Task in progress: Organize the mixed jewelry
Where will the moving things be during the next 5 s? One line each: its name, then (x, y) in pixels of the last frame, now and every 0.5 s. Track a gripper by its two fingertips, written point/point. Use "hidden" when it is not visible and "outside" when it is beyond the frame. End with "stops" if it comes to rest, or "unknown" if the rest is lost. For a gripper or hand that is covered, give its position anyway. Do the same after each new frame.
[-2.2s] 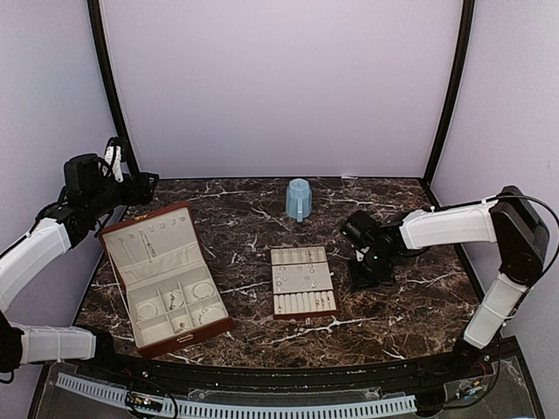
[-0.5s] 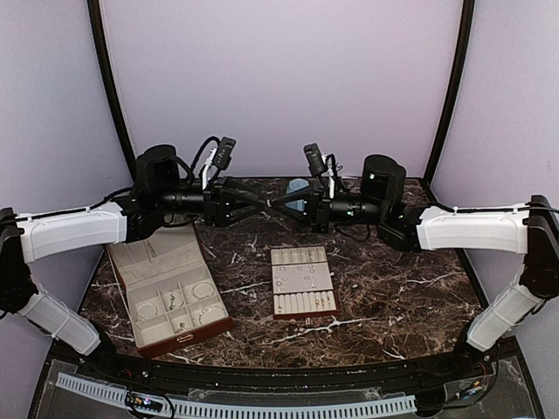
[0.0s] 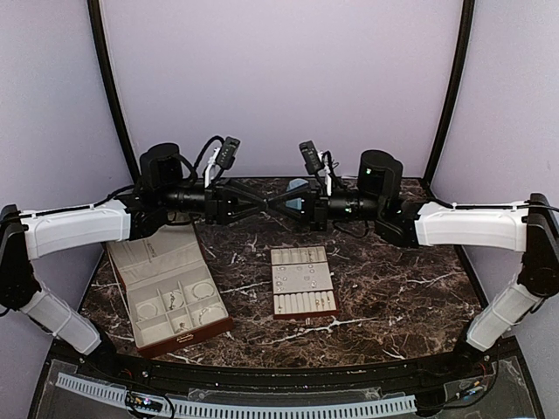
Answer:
small stud earring: (266, 202) (266, 203) (267, 204) (268, 206) (276, 214) (286, 221) hidden hidden hidden hidden hidden
robot's left gripper: (267, 200)/(265, 206) (268, 204)/(266, 207) (267, 204)/(266, 206) (267, 205)/(267, 207) (265, 204)/(266, 206) (285, 233)/(287, 234) (290, 254)/(292, 255) (283, 269)/(285, 270) (279, 278)/(282, 280) stops
robot's right gripper: (269, 206)/(269, 206) (269, 207)/(269, 207) (269, 207)/(269, 207) (271, 207)/(274, 200) (301, 196)/(307, 193) (321, 247)/(332, 249) (319, 279)/(331, 281) (313, 281)/(325, 282) stops

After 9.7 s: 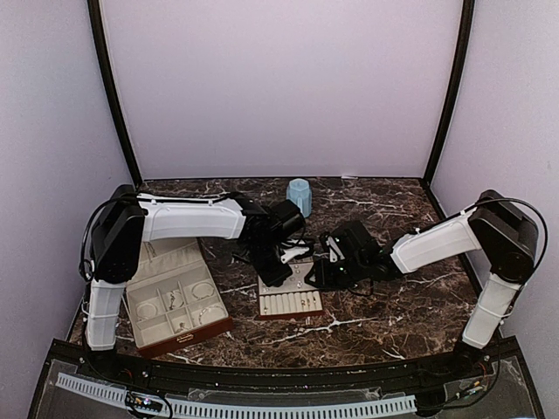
robot's left gripper: (278, 283)/(279, 285) (277, 281)/(281, 287) (278, 278)/(285, 289) (283, 259)/(293, 271) (264, 216)/(279, 228) (228, 188)/(244, 196) (223, 196)/(238, 204) stops
robot's right gripper: (305, 281)/(317, 282) (305, 281)/(317, 282) (306, 280)/(317, 281) (308, 274)/(323, 275) (336, 265)/(351, 266) (350, 284)/(365, 284) (347, 284)/(360, 282) (343, 285)/(354, 283) (342, 289)/(351, 288) stops

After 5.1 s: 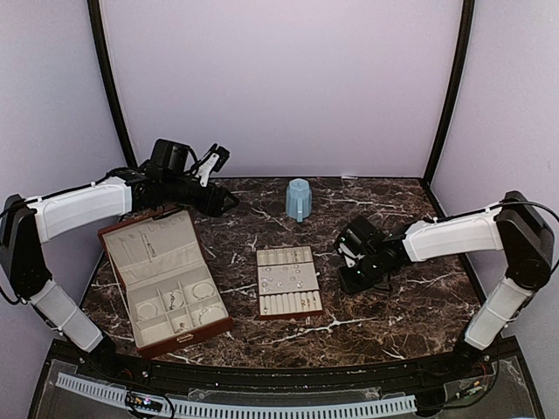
small stud earring: hidden hidden hidden hidden (296, 264) (301, 269) (306, 275) stops
robot's right gripper: (342, 288)/(347, 286) (344, 290)/(346, 289) (343, 288)/(343, 288) (316, 265)/(316, 265) (297, 264)/(297, 264) (301, 270)/(301, 270) (308, 274)/(308, 274) stops

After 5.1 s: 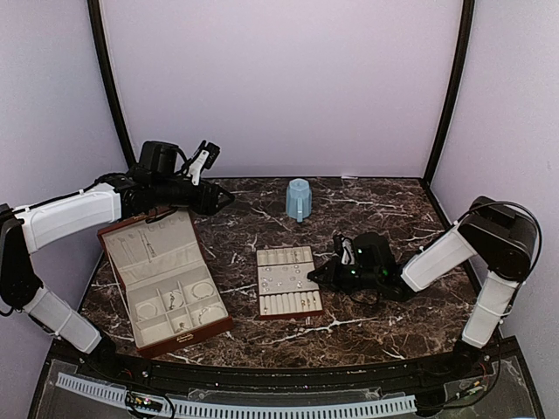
beige jewelry tray with ring rolls: (288, 283) (288, 283) (288, 283) (289, 283) (291, 283) (292, 284) (293, 284) (294, 284) (297, 285) (299, 285) (302, 285)
small stud earring: (279, 284) (279, 284) (279, 284) (280, 284) (282, 284) (283, 285) (284, 285) (286, 285) (288, 286) (290, 286) (294, 287)
small stud earring: (307, 278) (309, 278) (308, 278) (308, 278) (310, 278) (312, 278) (313, 278) (314, 278) (317, 278) (319, 278) (322, 278)
robot's right gripper: (309, 276)/(309, 276) (312, 276)/(312, 276) (310, 276)/(310, 276) (309, 276)/(309, 276) (313, 277)/(313, 277) (314, 277)/(314, 277) (316, 276)/(316, 277) (317, 276)/(317, 277) (320, 276)/(320, 276) stops

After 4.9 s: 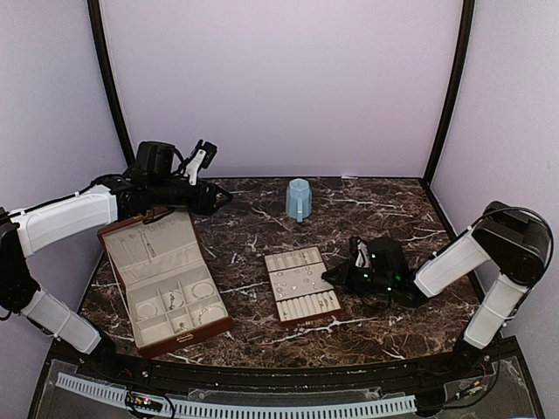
robot's left gripper: (215, 190)/(231, 197) (214, 189)/(230, 196) (214, 189)/(230, 196) (214, 189)/(230, 196) (214, 189)/(230, 196) (213, 187)/(229, 194) (213, 188)/(228, 195) (210, 183)/(227, 191) (197, 165)/(218, 172) (166, 167)/(185, 168) (155, 176)/(175, 177)
robot's right gripper: (324, 276)/(324, 276) (326, 275)/(327, 276) (326, 275)/(328, 276) (329, 271)/(332, 272) (321, 267)/(322, 267) (325, 276)/(325, 276) (325, 276)/(325, 276) (326, 274)/(329, 275) (329, 252)/(343, 254) (320, 247)/(333, 247) (318, 252)/(327, 251)

